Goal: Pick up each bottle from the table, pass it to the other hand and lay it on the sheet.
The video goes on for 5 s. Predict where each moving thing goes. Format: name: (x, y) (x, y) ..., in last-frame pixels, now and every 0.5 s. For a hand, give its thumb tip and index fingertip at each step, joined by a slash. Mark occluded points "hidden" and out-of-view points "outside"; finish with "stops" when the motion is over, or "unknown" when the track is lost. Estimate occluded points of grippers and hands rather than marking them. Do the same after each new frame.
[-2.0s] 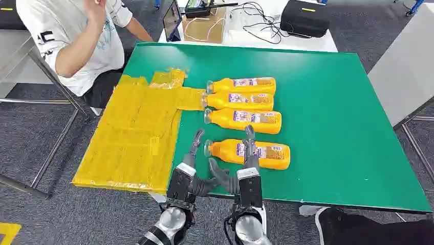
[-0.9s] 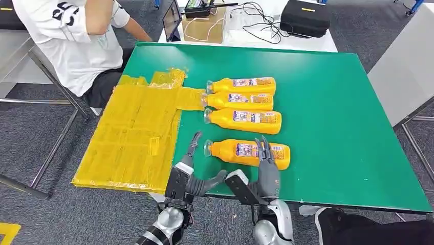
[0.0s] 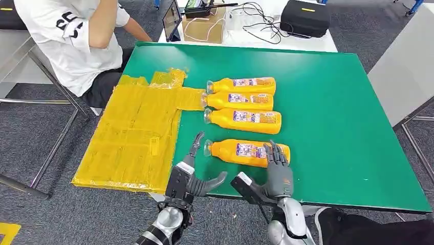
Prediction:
orange juice bottle: (248, 154) (248, 154) (248, 152) (249, 144) (246, 138) (227, 130) (215, 121) (212, 119) (204, 120) (203, 121) (201, 122)
orange juice bottle: (244, 120) (244, 120) (244, 120) (244, 119) (244, 118) (243, 117) (243, 117) (243, 117) (244, 123) (248, 135) (252, 146)
left robot hand: (226, 173)/(203, 133) (227, 172)/(204, 131) (229, 172)/(206, 131) (230, 173)/(209, 131) (227, 168)/(206, 126) (217, 148)/(192, 109) (217, 144)/(195, 107) (218, 150)/(198, 116) (214, 152)/(192, 120) (214, 150)/(192, 121) (214, 148)/(191, 121)
right robot hand: (241, 177)/(265, 143) (241, 171)/(267, 137) (243, 165)/(267, 134) (246, 156)/(270, 128) (246, 149)/(267, 128) (231, 152)/(247, 131) (219, 154)/(234, 129) (216, 155)/(230, 128) (207, 160)/(222, 130) (203, 164)/(220, 131) (198, 167)/(218, 132)
human hand: outside outside outside outside outside (143, 35)/(149, 39) (181, 78)/(187, 86) (204, 113)/(208, 121) (204, 117)/(208, 126) (209, 127)/(212, 135) (213, 136)/(216, 145)

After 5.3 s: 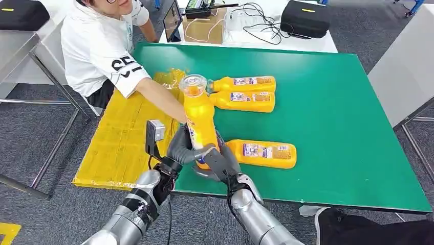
orange juice bottle: (200, 123) (170, 122) (154, 132) (151, 142) (153, 137) (152, 137) (151, 138) (149, 138) (142, 105) (143, 78) (144, 77)
orange juice bottle: (254, 154) (254, 154) (253, 153) (253, 153) (253, 153) (253, 153) (253, 153) (254, 152) (254, 152) (254, 150) (241, 146)
orange juice bottle: (241, 101) (241, 101) (244, 114) (249, 116) (251, 112) stops
left robot hand: (214, 146)/(191, 122) (176, 142)/(158, 117) (152, 147)/(148, 122) (150, 152)/(153, 128) (148, 153)/(151, 123) (145, 154)/(145, 124) (147, 150)/(141, 119) (151, 146)/(138, 113) (157, 143)/(141, 109) (166, 143)/(150, 108) (174, 141)/(159, 106)
right robot hand: (195, 169)/(216, 132) (215, 148)/(239, 112) (231, 130)/(261, 98) (226, 129)/(254, 95) (221, 144)/(240, 108) (231, 150)/(248, 115) (238, 155)/(254, 124) (243, 162)/(258, 133) (250, 165)/(264, 138) (256, 164)/(270, 138) (250, 158)/(261, 137)
human hand: (216, 141)/(218, 151) (216, 112)/(219, 121) (217, 106)/(220, 118) (221, 107)/(224, 120) (160, 48)/(166, 56) (117, 48)/(122, 53) (115, 78)/(114, 86) (120, 111)/(112, 123) (115, 94)/(108, 110) (116, 61)/(114, 76) (88, 0)/(80, 0)
second person's hand: outside outside (408, 235)/(405, 242) (410, 227)/(404, 240) (424, 227)/(421, 240) outside outside outside outside outside outside

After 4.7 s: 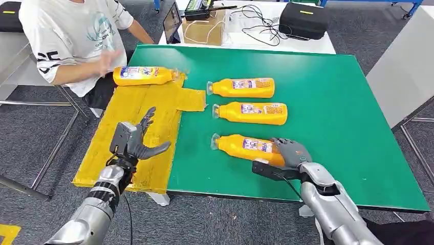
orange juice bottle: (254, 149) (226, 135) (195, 121) (182, 124) (178, 128) (177, 140) (176, 144) (166, 129) (144, 115) (127, 123) (125, 135)
orange juice bottle: (251, 113) (249, 112) (250, 112) (250, 112) (250, 112) (250, 112) (250, 112) (250, 112) (257, 113) (252, 154) (253, 158)
left robot hand: (170, 143)/(155, 108) (180, 142)/(165, 107) (192, 145)/(177, 114) (196, 150)/(180, 120) (193, 154)/(178, 123) (193, 157)/(188, 122) (189, 160)/(186, 131) (180, 141)/(174, 114) (153, 133)/(136, 104) (134, 135)/(132, 111) (135, 147)/(135, 123)
right robot hand: (258, 162)/(273, 139) (237, 153)/(247, 130) (211, 148)/(218, 121) (198, 152)/(206, 124) (193, 157)/(202, 129) (190, 166)/(200, 138) (189, 170)/(199, 139) (204, 167)/(218, 139) (214, 161)/(231, 125) (211, 147)/(242, 111) (209, 149)/(235, 111)
human hand: (119, 53)/(119, 66) (88, 0)/(80, 0) outside outside outside outside (110, 49)/(115, 55) (157, 32)/(163, 45) (235, 111)/(232, 122) (222, 135)/(220, 148) (202, 98)/(201, 113)

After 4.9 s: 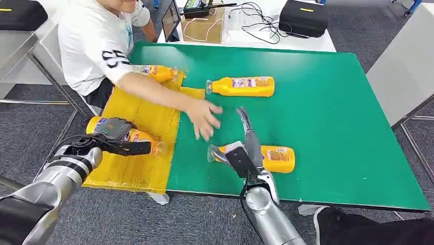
orange juice bottle: (124, 135) (130, 134) (131, 135) (133, 128) (140, 96) (143, 90) (143, 90) (143, 90) (140, 88) stops
orange juice bottle: (253, 158) (254, 158) (254, 158) (254, 158) (255, 153) (259, 151) (268, 152) (274, 155) (227, 135) (202, 125) (195, 124)
left robot hand: (134, 147)/(134, 124) (140, 148)/(143, 120) (144, 149)/(144, 121) (143, 148)/(140, 118) (159, 145)/(148, 107) (168, 143)/(157, 102) (170, 143)/(157, 103) (170, 143)/(156, 102) (182, 141)/(167, 105) (202, 162)/(195, 134) (200, 159)/(190, 129)
right robot hand: (211, 147)/(239, 109) (202, 156)/(220, 117) (205, 163)/(217, 130) (219, 165)/(236, 135) (232, 160)/(247, 133) (241, 162)/(256, 137) (254, 166)/(269, 141) (261, 167)/(274, 143) (228, 153)/(239, 127) (209, 146)/(216, 120) (199, 148)/(208, 122)
human hand: (222, 110)/(219, 126) (125, 51)/(128, 59) (109, 89)/(99, 101) (116, 106)/(105, 124) (115, 79)/(116, 92) (103, 94)/(105, 111) (117, 79)/(118, 87) (117, 81)/(118, 88) (114, 79)/(115, 87) (115, 60)/(112, 72) (206, 77)/(212, 77)

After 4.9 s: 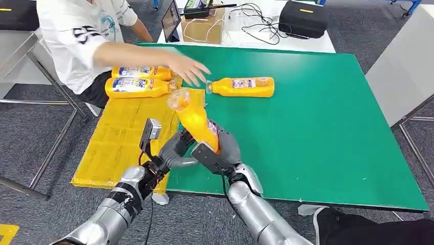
orange juice bottle: (198, 123) (184, 129) (184, 127) (178, 123) (155, 124) (124, 134) (111, 139) (111, 139) (112, 137) (114, 137) (114, 141)
orange juice bottle: (241, 87) (242, 88) (242, 88) (244, 94) (244, 131) (244, 161) (243, 159) (243, 159) (245, 157) stops
left robot hand: (202, 160)/(192, 130) (194, 155)/(182, 127) (197, 148)/(178, 123) (191, 135)/(165, 115) (164, 136)/(153, 112) (136, 143)/(139, 120) (128, 150)/(130, 126) (128, 150)/(130, 126) (131, 149)/(129, 123) (133, 149)/(128, 121) (130, 154)/(126, 123)
right robot hand: (201, 148)/(211, 121) (190, 152)/(197, 127) (186, 154)/(197, 125) (181, 155)/(196, 127) (196, 147)/(218, 114) (210, 140)/(236, 102) (210, 145)/(231, 104) (210, 154)/(227, 116) (219, 161)/(235, 127) (228, 166)/(243, 137) (243, 167)/(258, 138)
human hand: (201, 74)/(210, 72) (226, 86)/(218, 96) (227, 87)/(218, 96) (229, 97)/(221, 106) (219, 124)/(215, 140) (212, 143)/(214, 160) (165, 34)/(167, 43) outside outside (79, 8)/(96, 7) (70, 80)/(77, 90)
second person's hand: outside outside outside outside outside outside outside (408, 239)/(411, 244) (416, 237)/(418, 243) (422, 236)/(424, 242) outside

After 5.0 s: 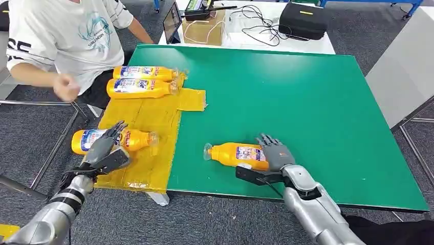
orange juice bottle: (114, 141) (115, 141) (120, 127) (129, 104) (132, 102) stops
orange juice bottle: (248, 156) (246, 157) (242, 156) (225, 142) (203, 124) (192, 122) (185, 121) (184, 124) (168, 116) (150, 119) (135, 134)
left robot hand: (130, 154)/(126, 123) (148, 159)/(141, 121) (161, 161)/(153, 119) (177, 155)/(167, 116) (194, 151)/(181, 117) (196, 152)/(181, 122) (197, 151)/(179, 124) (197, 147)/(177, 122) (181, 137)/(158, 113) (158, 138)/(141, 111) (142, 146)/(138, 122)
right robot hand: (243, 167)/(258, 138) (248, 168)/(261, 143) (250, 168)/(261, 146) (239, 160)/(248, 138) (220, 152)/(229, 128) (205, 155)/(217, 131) (193, 161)/(208, 133) (186, 171)/(203, 135) (193, 167)/(212, 129) (207, 152)/(231, 115) (210, 144)/(237, 106)
human hand: (70, 80)/(77, 90) (85, 108)/(75, 121) (98, 110)/(84, 125) (106, 85)/(102, 98) (108, 80)/(106, 91) (108, 82)/(107, 91) (108, 84)/(107, 92) stops

